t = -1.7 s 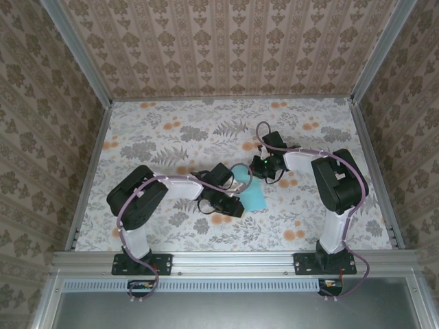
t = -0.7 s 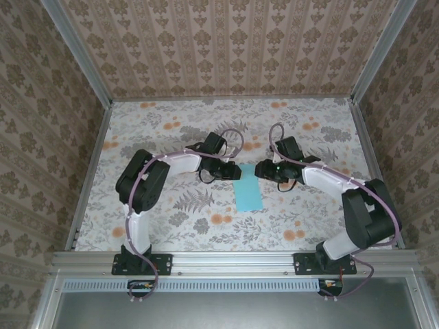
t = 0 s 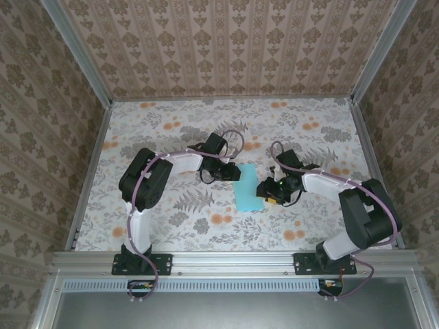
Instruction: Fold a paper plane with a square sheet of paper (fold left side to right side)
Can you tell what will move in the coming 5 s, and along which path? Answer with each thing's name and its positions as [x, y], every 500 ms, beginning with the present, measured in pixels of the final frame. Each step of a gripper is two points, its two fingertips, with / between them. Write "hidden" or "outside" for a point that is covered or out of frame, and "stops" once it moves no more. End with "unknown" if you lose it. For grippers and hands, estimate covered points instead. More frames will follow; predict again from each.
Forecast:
robot's left gripper: [236, 179]/[239, 179] [236, 179]/[239, 179] [236, 179]/[240, 179] [237, 179]/[240, 179] [237, 179]/[241, 179] [236, 178]/[241, 179] [227, 165]/[236, 170] [246, 197]/[256, 211] [246, 191]/[256, 204] [251, 195]/[251, 195] [249, 195]/[249, 195]
robot's right gripper: [257, 196]/[266, 200] [254, 197]/[262, 201] [254, 194]/[261, 198] [253, 189]/[261, 193] [252, 187]/[259, 191] [250, 183]/[255, 187] [253, 183]/[253, 183] [251, 178]/[251, 179] [251, 179]/[251, 179] [252, 179]/[252, 180] [255, 164]/[262, 168]

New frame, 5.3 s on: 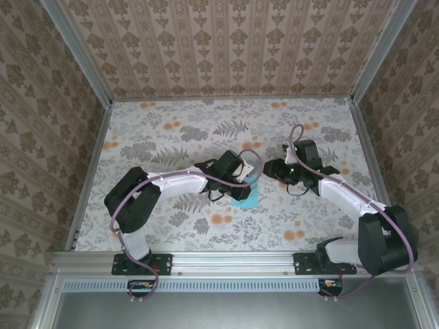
robot's left gripper: [248, 194]/[248, 194] [246, 193]/[246, 193] [246, 193]/[246, 193] [242, 192]/[242, 192] [240, 191]/[240, 191] [238, 188]/[238, 188] stops
robot's right gripper: [262, 170]/[268, 173] [259, 202]/[259, 202] [254, 205]/[254, 206] [255, 205]/[255, 205] [255, 205]/[255, 205] [255, 205]/[256, 205] [255, 205]/[256, 205] [255, 205]/[256, 205] [255, 205]/[256, 205] [257, 201]/[257, 201] [247, 186]/[247, 186]

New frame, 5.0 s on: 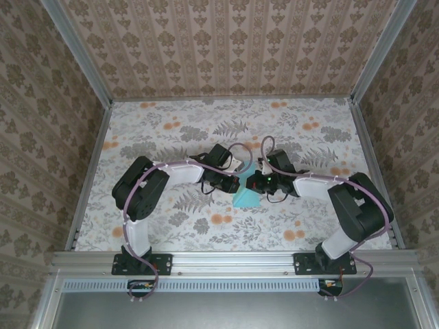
robot's left gripper: [237, 190]/[237, 190] [237, 190]/[237, 190] [237, 190]/[237, 190] [236, 188]/[237, 189] [237, 185]/[239, 186] [243, 201]/[244, 201] [241, 203]/[243, 203] [239, 203]/[241, 203] [238, 204]/[240, 205] [236, 208]/[236, 208] [233, 204]/[234, 204]

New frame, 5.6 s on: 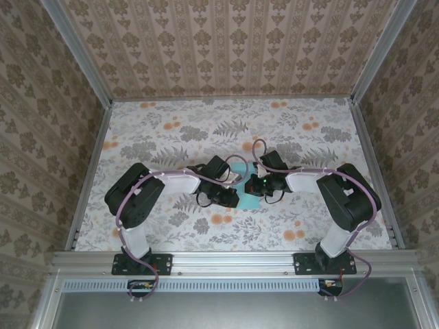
robot's left gripper: [236, 205]/[237, 206] [236, 206]/[237, 206] [236, 206]/[237, 206] [236, 206]/[237, 206] [236, 206]/[237, 206] [236, 206]/[237, 206] [237, 206]/[237, 206] [237, 205]/[238, 206] [237, 205]/[238, 205] [237, 205]/[238, 205] [243, 199]/[244, 200]
robot's right gripper: [245, 191]/[245, 191] [245, 193]/[245, 193] [243, 199]/[243, 200] [243, 199]/[243, 199] [243, 198]/[243, 198] [243, 199]/[243, 199] [246, 195]/[247, 195] [255, 187]/[256, 187] [263, 182]/[263, 182] [251, 186]/[251, 186] [251, 190]/[251, 190]

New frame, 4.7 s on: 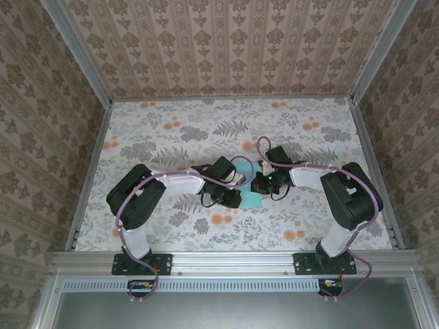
light blue folded paper: [247, 184] [247, 184] [246, 185] [246, 185] [246, 185] [246, 185] [246, 184] [244, 180] [247, 142] [245, 128] [242, 131]
robot's left gripper: [237, 205]/[238, 205] [245, 199]/[246, 200] [242, 204]/[243, 204] [233, 207]/[234, 208] [233, 187]/[240, 188] [236, 186]/[237, 186] [233, 186]/[235, 187] [221, 178]/[231, 180] [214, 153]/[226, 152] [233, 141]/[237, 142] [236, 142]/[236, 142]
robot's right gripper: [251, 191]/[251, 191] [251, 190]/[251, 190] [251, 191]/[251, 191] [251, 191]/[251, 191] [253, 176]/[265, 178] [249, 180]/[266, 183] [243, 185]/[252, 188] [243, 180]/[244, 180] [253, 140]/[253, 140] [245, 136]/[245, 135] [244, 137]/[245, 137]

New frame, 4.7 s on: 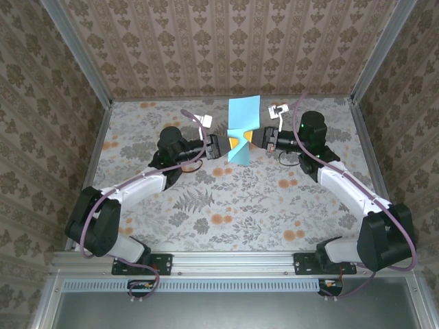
light blue folded paper: [242, 130] [241, 132] [228, 158] [226, 170] [227, 177] [230, 179] [233, 178] stops
robot's left gripper: [235, 141]/[238, 142] [234, 144]/[234, 144] [229, 167]/[229, 167] [212, 174]/[212, 174] [222, 182]/[222, 182] [235, 184]/[239, 184] [234, 178]/[246, 176] [211, 174]/[222, 171] [215, 180]/[225, 177] [216, 184]/[226, 180] [220, 184]/[230, 180]
robot's right gripper: [244, 135]/[244, 135] [246, 140]/[248, 140] [274, 145]/[289, 148] [301, 158]/[327, 165] [301, 160]/[327, 167] [295, 163]/[320, 169] [282, 167]/[305, 173] [254, 168]/[263, 170] [238, 161]/[245, 162] stops

